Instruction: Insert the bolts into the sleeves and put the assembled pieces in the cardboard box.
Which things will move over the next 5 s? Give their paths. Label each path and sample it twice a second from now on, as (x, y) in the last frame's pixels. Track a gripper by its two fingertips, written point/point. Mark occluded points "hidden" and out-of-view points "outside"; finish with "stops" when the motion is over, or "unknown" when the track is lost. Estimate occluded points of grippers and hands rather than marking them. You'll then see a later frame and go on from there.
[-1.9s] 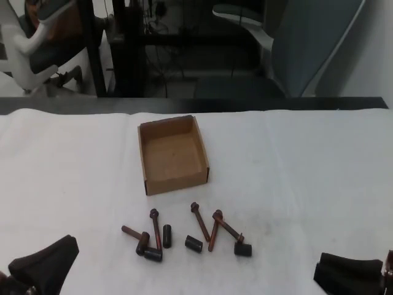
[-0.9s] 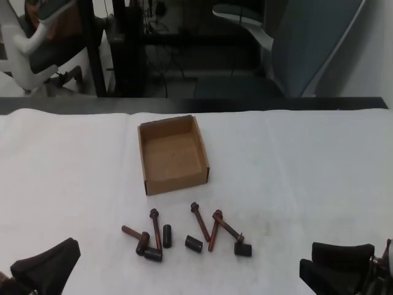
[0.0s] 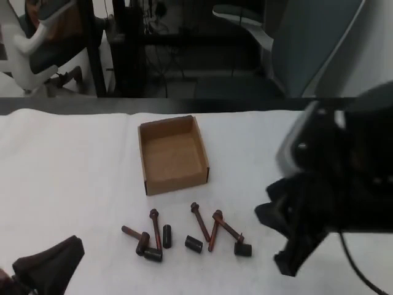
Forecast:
black sleeve: (243, 250) (243, 250) (243, 250) (239, 255) (239, 254) (263, 190) (291, 156) (307, 176) (309, 175) (310, 172) (299, 164)
slim black sleeve: (142, 245) (142, 245) (142, 245) (142, 245) (142, 245) (142, 245) (142, 245) (142, 245) (142, 245) (142, 242) (133, 243)
black sleeve: (153, 254) (153, 254) (153, 254) (153, 254) (153, 254) (153, 254) (153, 254) (153, 254) (153, 254) (153, 263) (154, 268)
left gripper: (74, 237)/(82, 242) (75, 229)/(101, 253) (82, 216)/(110, 237) (86, 176)/(116, 197) (95, 170)/(121, 194) (114, 202)/(122, 220) (130, 225)/(126, 238) (136, 225)/(131, 243) (142, 225)/(136, 245) (145, 230)/(141, 241) (152, 165)/(152, 174)
right gripper: (268, 189)/(257, 211) (265, 237)/(261, 256) (250, 234)/(246, 258) (243, 243)/(240, 265) (242, 246)/(239, 262) (265, 190)/(262, 205) (293, 161)/(290, 177) (310, 181)/(305, 196) (311, 179)/(306, 195) (312, 177)/(306, 192) (301, 168)/(294, 183)

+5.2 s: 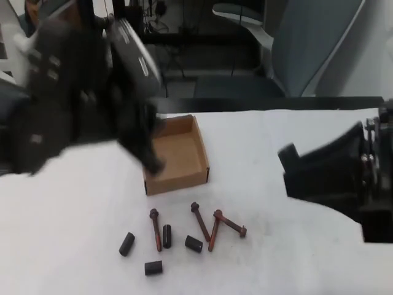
black sleeve: (290, 159) (244, 143) (201, 166) (183, 178) (175, 181) (176, 185) (178, 191) (183, 186) (204, 154) (178, 135) (178, 149)
rusty bolt: hidden hidden (155, 140) (151, 135) (145, 125) (159, 147) (168, 167) (183, 185) (204, 153) (178, 135) (179, 149)
left gripper: (158, 120)/(160, 129) outside (145, 115)/(161, 123) (137, 107)/(152, 116) (125, 95)/(136, 104) (139, 110)/(150, 122) (151, 132)/(162, 145) (159, 156)/(172, 172) (120, 132)/(151, 155) (128, 216)/(135, 223) (123, 219)/(129, 226)
right gripper: (293, 163)/(286, 178) (246, 146)/(238, 163) (203, 168)/(194, 183) (186, 180)/(177, 194) (177, 183)/(167, 197) (178, 185)/(168, 199) (180, 189)/(169, 204) (184, 182)/(173, 197) (207, 151)/(199, 163) (181, 130)/(175, 142) (177, 138)/(172, 150)

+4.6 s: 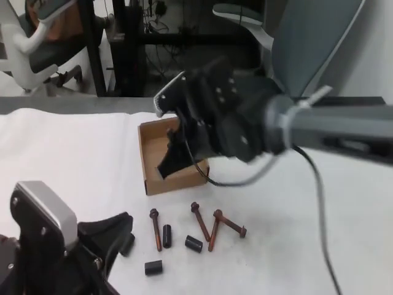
black sleeve: (173, 140) (180, 151) (183, 155) stops
rusty bolt: (173, 140) (180, 151) (183, 155) stops
slim black sleeve: (127, 244) (127, 244) (127, 244) hidden hidden hidden (160, 162) (155, 150) (153, 159) (153, 155) (153, 155)
rusty bolt: (232, 224) (232, 224) (232, 224) (232, 224) (232, 224) (232, 224) (233, 223) (230, 218) (222, 211) stops
left gripper: (125, 214)/(131, 221) (123, 221)/(129, 228) (135, 247)/(137, 273) (144, 247)/(137, 278) (138, 245)/(128, 267) (141, 215)/(137, 229) (159, 156)/(164, 167) (155, 144)/(162, 154) (153, 153)/(160, 163) stops
right gripper: (176, 135)/(171, 146) (178, 139)/(172, 151) (189, 140)/(181, 161) (223, 172)/(214, 199) (249, 199)/(238, 226) (258, 211)/(247, 233) (251, 221)/(244, 241) (242, 224)/(238, 244) (240, 212)/(237, 231) (235, 207)/(230, 225) (229, 202)/(224, 222)

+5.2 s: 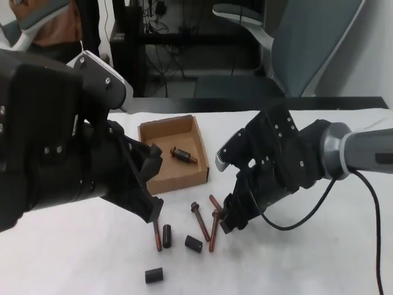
rusty bolt: (221, 211) (227, 205) (236, 188) (239, 179) (241, 181) (244, 186) (247, 191) (247, 200) (246, 218) (244, 236) (242, 244)
right gripper: (229, 200)/(224, 221) (237, 204)/(234, 216) (241, 186)/(238, 197) (235, 163)/(236, 181) (231, 156)/(233, 177) (231, 162)/(233, 180) (232, 168)/(233, 183) (228, 182)/(227, 197) (227, 201)/(225, 216) (232, 223)/(228, 237) (244, 235)/(239, 250)

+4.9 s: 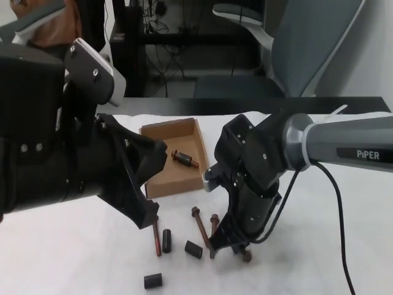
slim black sleeve: (158, 152) (155, 143) (153, 142) (140, 124) (119, 101) (109, 87) (107, 76) (126, 113) (150, 147) (186, 175) (204, 187)
rusty bolt: (240, 245) (251, 241) (251, 242) (252, 243) (252, 243) (252, 243) (252, 243) (240, 162) (230, 117) (224, 122) (214, 125)
left gripper: (157, 146)/(165, 157) (154, 136)/(162, 147) (152, 135)/(160, 147) (138, 117)/(147, 129) (117, 94)/(127, 105) (107, 80)/(118, 93) (104, 71)/(117, 86) (123, 106)/(133, 121) (148, 139)/(157, 152) (183, 168)/(193, 179) (201, 180)/(212, 191)
right gripper: (242, 237)/(236, 251) (251, 230)/(249, 245) (242, 196)/(247, 215) (241, 164)/(261, 196) (247, 189)/(277, 239) (250, 215)/(277, 268) (251, 217)/(271, 262) (242, 137)/(247, 160) (233, 91)/(229, 100) (225, 96)/(218, 105) (214, 95)/(206, 105)

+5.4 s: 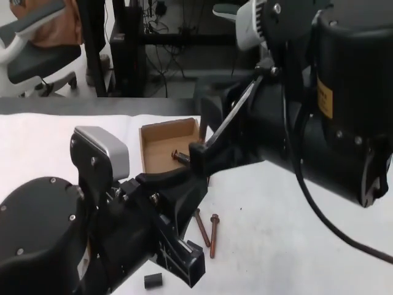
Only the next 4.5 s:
slim black sleeve: (198, 176) (195, 157) (185, 150) (175, 143) (176, 143) (177, 158) (176, 167) hidden (176, 167) hidden
rusty bolt: (203, 123) (198, 134) (187, 136) (176, 138) (176, 140) (178, 154) (177, 162) hidden (177, 162) hidden
black sleeve: hidden hidden hidden (194, 250) (194, 250) hidden (194, 250) hidden (194, 251) (199, 208)
left gripper: (195, 171)/(206, 183) (192, 151)/(201, 162) (182, 144)/(190, 155) (172, 137)/(178, 147) (174, 134)/(178, 147) (171, 122)/(170, 142) (113, 93)/(111, 112) (87, 96)/(80, 118) (107, 119)/(100, 145) (139, 154)/(131, 181)
right gripper: (203, 85)/(196, 98) (198, 107)/(190, 119) (209, 72)/(202, 89) (221, 37)/(215, 58) (232, 88)/(226, 106) (215, 217)/(211, 235) (195, 249)/(192, 270) (190, 230)/(187, 250) (192, 239)/(189, 256) (197, 201)/(195, 215)

